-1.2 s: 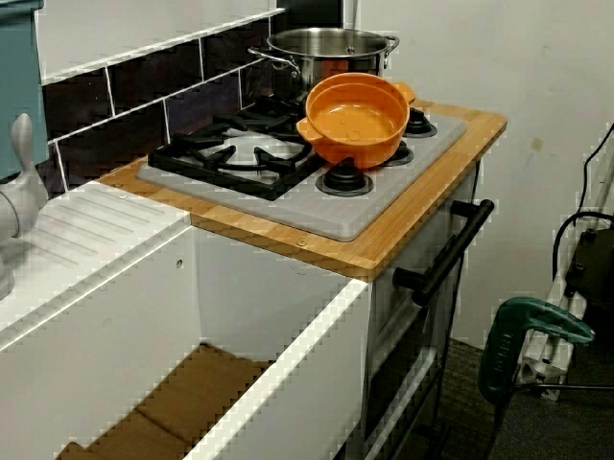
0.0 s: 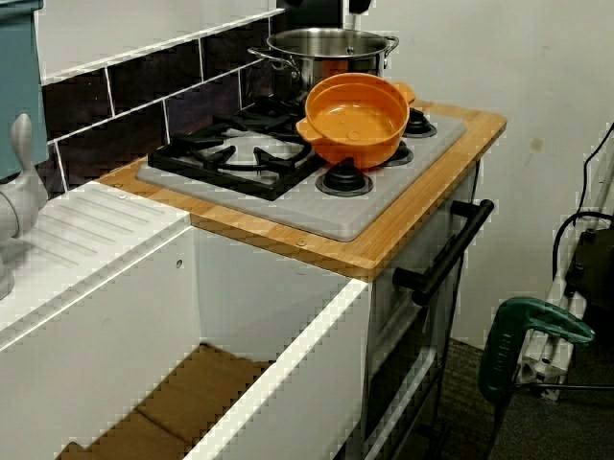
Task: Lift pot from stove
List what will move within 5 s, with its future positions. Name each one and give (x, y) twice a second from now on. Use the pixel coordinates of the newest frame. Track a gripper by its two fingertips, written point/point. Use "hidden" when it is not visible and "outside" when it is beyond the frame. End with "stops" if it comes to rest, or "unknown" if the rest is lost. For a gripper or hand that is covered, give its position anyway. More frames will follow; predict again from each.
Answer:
orange pot: (356, 121) (356, 121) (356, 121) (356, 121) (356, 121) (356, 121) (358, 111) (364, 87) (370, 62) (361, 26) (355, 5)
black robot gripper: (293, 6)/(357, 12) (303, 51)/(365, 59) (304, 78)/(363, 86) (289, 78)/(348, 87) (289, 91)/(346, 100) (293, 107)/(348, 116) (298, 108)/(346, 116) (304, 87)/(336, 91) (310, 67)/(327, 67) (299, 29)/(316, 29) (293, 7)/(310, 7)

